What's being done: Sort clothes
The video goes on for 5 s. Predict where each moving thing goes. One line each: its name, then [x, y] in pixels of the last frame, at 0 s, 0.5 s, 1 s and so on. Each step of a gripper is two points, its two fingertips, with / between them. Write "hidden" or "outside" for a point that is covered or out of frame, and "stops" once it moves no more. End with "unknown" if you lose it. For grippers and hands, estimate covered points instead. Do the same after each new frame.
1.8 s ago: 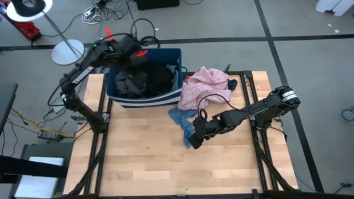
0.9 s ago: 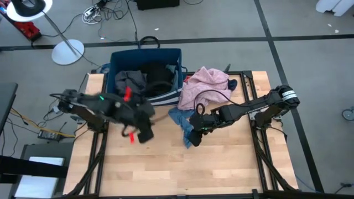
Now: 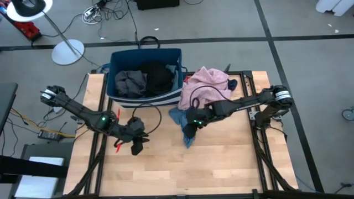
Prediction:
blue sock with white tag: [186, 130] [187, 131] [187, 132] [192, 125] [197, 118] [187, 96] [172, 72] [164, 69] [165, 78] [165, 83] [165, 83]
robot's left gripper: [149, 136]/[150, 140] [146, 133]/[147, 137] [150, 132]/[151, 136] [155, 133]/[156, 137] [157, 132]/[158, 136] [158, 132]/[159, 136] [158, 132]/[159, 136] [158, 132]/[159, 136] [159, 129]/[159, 133] stops
robot's right gripper: [187, 130]/[191, 126] [181, 126]/[186, 122] [187, 128]/[190, 125] [196, 125]/[196, 125] [198, 109]/[198, 109] [190, 84]/[190, 84] [170, 51]/[170, 51] [163, 51]/[163, 51] [166, 76]/[167, 75] [168, 81]/[171, 78] [190, 77]/[194, 72]

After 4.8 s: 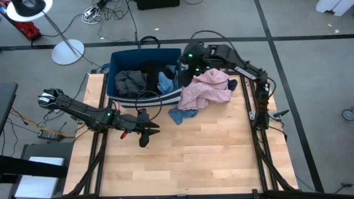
blue sock: [182, 114] [182, 114] [182, 114] [182, 114] [182, 114] [181, 114] [190, 123] [201, 111] [195, 87] [184, 85] [173, 83]
robot's right gripper: [182, 78]/[187, 73] [204, 85]/[209, 79] [204, 112]/[209, 108] [185, 115]/[190, 111] [178, 120]/[187, 114] [182, 121]/[186, 118] [192, 125]/[192, 124] [206, 112]/[206, 112] [201, 89]/[201, 89] [170, 73]/[170, 73] [164, 74]/[166, 71]

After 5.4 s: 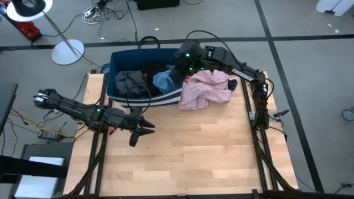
pink garment: [204, 90] [204, 90] [204, 90] [204, 90] [204, 90] [204, 90] [204, 93] [206, 95] [208, 97] [199, 88] [187, 76]
red sock: [190, 82] [190, 82] [190, 82] [190, 82] [190, 82] [190, 82] [190, 83] [192, 85] [193, 87] [198, 94] [202, 102]
navy sock with teal patch: [230, 85] [230, 85] [230, 85] hidden hidden [230, 85] [230, 85] hidden hidden hidden [235, 96]
robot's right gripper: [172, 72]/[176, 67] [193, 79]/[198, 74] [199, 90]/[207, 83] [216, 106]/[223, 95] [210, 99]/[213, 88] [202, 96]/[203, 87] [201, 105]/[203, 98] [207, 100]/[207, 99] [224, 96]/[225, 95] [220, 80]/[220, 80] [181, 57]/[181, 57]

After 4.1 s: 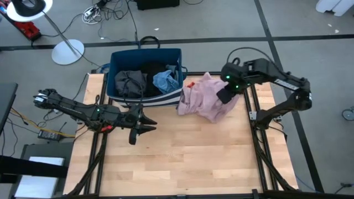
pink garment: [209, 98] [197, 86] [185, 78] [175, 85] [177, 88] stops
red sock: [194, 88] [199, 96] [203, 102] [203, 103] [203, 103] [203, 103] [203, 103] [203, 103] [203, 103] hidden hidden
robot's right gripper: [226, 94]/[227, 93] [215, 77]/[216, 77] [173, 55]/[174, 54] [156, 69]/[156, 68] [159, 78]/[161, 77] [160, 74]/[166, 70] [189, 66]/[195, 59] [213, 87]/[219, 81] [203, 111]/[208, 104] [193, 112]/[197, 101] [188, 110]/[191, 105]

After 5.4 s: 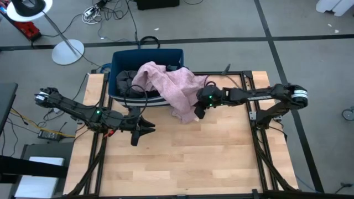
pink garment: [176, 90] [168, 78] [161, 66] [147, 73] [146, 77] stops
robot's right gripper: [192, 105]/[192, 105] [196, 77]/[196, 77] [167, 45]/[167, 45] [143, 57]/[143, 57] [165, 75]/[166, 75] [165, 81]/[169, 75] [182, 71]/[186, 65] [198, 86]/[203, 80] [210, 104]/[216, 100] [214, 110]/[220, 107] [214, 113]/[219, 111]

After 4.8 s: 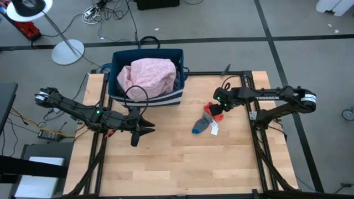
red sock: [213, 112] [211, 115] [204, 99] [199, 84] [195, 72] [183, 64] [168, 68] [165, 77] [168, 75] stops
robot's right gripper: [216, 111]/[221, 109] [213, 119]/[216, 118] [208, 105]/[208, 105] [203, 87]/[203, 87] [201, 77]/[201, 77] [188, 66]/[188, 66] [170, 73]/[170, 73] [165, 86]/[165, 86] [169, 78]/[172, 75] [181, 68]/[185, 65] [218, 74]/[224, 71]

